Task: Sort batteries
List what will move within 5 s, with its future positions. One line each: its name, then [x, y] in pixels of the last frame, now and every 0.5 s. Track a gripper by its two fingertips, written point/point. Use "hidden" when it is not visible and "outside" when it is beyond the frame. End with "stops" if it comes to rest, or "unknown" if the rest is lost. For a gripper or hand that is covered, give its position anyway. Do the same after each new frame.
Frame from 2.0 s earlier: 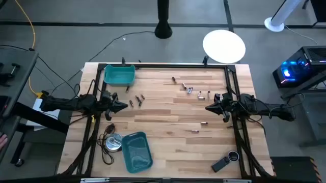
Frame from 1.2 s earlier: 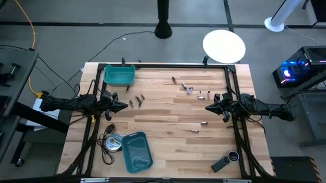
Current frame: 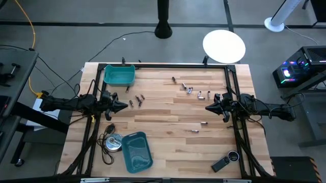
robot's left gripper: [128, 106]/[128, 106] [128, 106]/[128, 106] [121, 86]/[121, 86] [135, 85]/[135, 85] [145, 86]/[145, 86] [131, 101]/[132, 102] [127, 103]/[132, 103] [127, 104]/[133, 105] [130, 103]/[131, 103] [134, 116]/[135, 117] [132, 147]/[132, 149]
robot's right gripper: [205, 108]/[205, 108] [205, 108]/[205, 108] [205, 108]/[205, 108] [212, 89]/[212, 89] [214, 77]/[213, 77] [196, 77]/[196, 77] [197, 76]/[197, 76] [197, 76]/[197, 76] [197, 77]/[197, 77] [196, 78]/[196, 78] [193, 81]/[193, 81]

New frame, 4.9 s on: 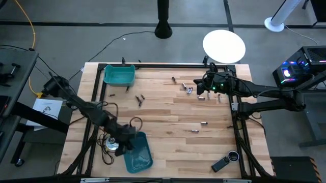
black and copper battery: [140, 104] [140, 104] [140, 104] hidden hidden hidden hidden hidden hidden [132, 148] [133, 145]
robot's left gripper: [132, 148]/[131, 149] [130, 135]/[131, 140] [138, 98]/[141, 102] [137, 101]/[141, 104] [140, 102]/[144, 104] [142, 106]/[144, 108] [142, 103]/[143, 104] [137, 115]/[137, 116] [132, 133]/[132, 137] [141, 95]/[141, 101] [140, 93]/[139, 99]

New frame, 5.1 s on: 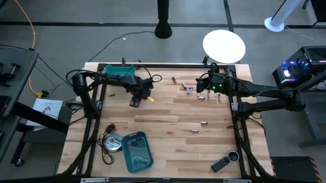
black and copper battery: hidden hidden [144, 96] hidden hidden hidden hidden hidden [143, 148] stops
robot's left gripper: [140, 95]/[138, 99] [139, 102]/[139, 103] [134, 134]/[132, 137] [147, 103]/[146, 109] [145, 94]/[142, 98] [142, 99]/[141, 100] [143, 106]/[143, 107] [132, 139]/[131, 141] [126, 99]/[128, 104] [123, 86]/[128, 88] [125, 88]/[130, 89]

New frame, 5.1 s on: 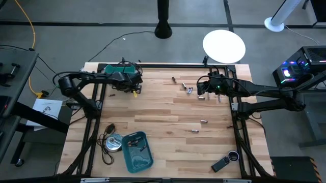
robot's left gripper: [126, 88]/[132, 89] [129, 91]/[131, 92] [139, 102]/[139, 103] [133, 135]/[133, 137] [118, 102]/[122, 107] [113, 95]/[119, 96] [110, 96]/[115, 100] [111, 94]/[112, 99] [111, 97]/[112, 102] [114, 100]/[114, 100] [126, 98]/[126, 99]

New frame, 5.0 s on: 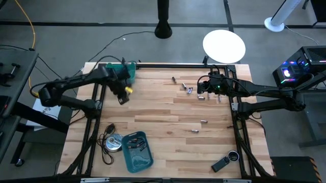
dark teal tray: [137, 152] [137, 152] [137, 152] [137, 150] [137, 147] [137, 147] [137, 147] [144, 118] [148, 86] [150, 79] [150, 79]
black and copper battery: [139, 139] [139, 139] hidden hidden hidden hidden hidden hidden hidden [150, 74] [150, 75]
black and copper battery: [132, 147] [132, 147] hidden [132, 146] hidden hidden hidden hidden hidden [145, 84] [146, 85]
black and copper battery: [133, 141] [133, 141] hidden hidden hidden hidden hidden hidden hidden [145, 80] [145, 81]
black and copper battery: [143, 148] [143, 148] [143, 148] [143, 146] [143, 141] [143, 141] [143, 141] [150, 115] [153, 85] [156, 81] [156, 82]
black and copper battery: [141, 144] [141, 144] [141, 144] [141, 143] hidden hidden hidden [148, 115] [151, 83] [154, 78] [154, 78]
robot's left gripper: [126, 98]/[126, 99] [129, 144]/[129, 145] [136, 139]/[136, 143] [136, 133]/[136, 134] [138, 129]/[138, 130] [133, 125]/[133, 132] [134, 126]/[134, 130] [144, 104]/[144, 104] [144, 70]/[144, 70] [148, 63]/[149, 66] [152, 63]/[154, 67]
robot's right gripper: [197, 84]/[197, 84] [198, 84]/[198, 84] [198, 85]/[198, 85] [198, 85]/[198, 85] [198, 85]/[198, 85] [198, 86]/[198, 86] [199, 86]/[199, 86] [199, 86]/[199, 86] [199, 85]/[199, 85] [198, 85]/[198, 85] [185, 79]/[185, 79]

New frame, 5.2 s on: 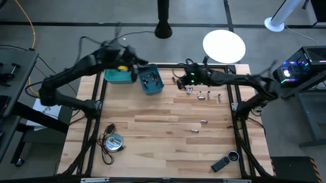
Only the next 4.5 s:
gray metallic battery: [174, 80] hidden hidden hidden hidden hidden [151, 82] hidden hidden hidden
robot's left gripper: [148, 63]/[150, 67] [141, 70]/[142, 75] [141, 75]/[142, 80] [136, 73]/[137, 78] [146, 80]/[147, 86] [148, 77]/[148, 82] [152, 79]/[151, 84] [150, 75]/[150, 77] [121, 64]/[122, 65] [125, 66]/[130, 68]
robot's right gripper: [180, 79]/[180, 79] [172, 79]/[175, 77] [173, 86]/[176, 84] [176, 77]/[176, 76] [156, 74]/[156, 74] [153, 79]/[153, 79] [151, 83]/[151, 82] [152, 81]/[153, 77] [165, 76]/[168, 69] [168, 79]/[171, 72]

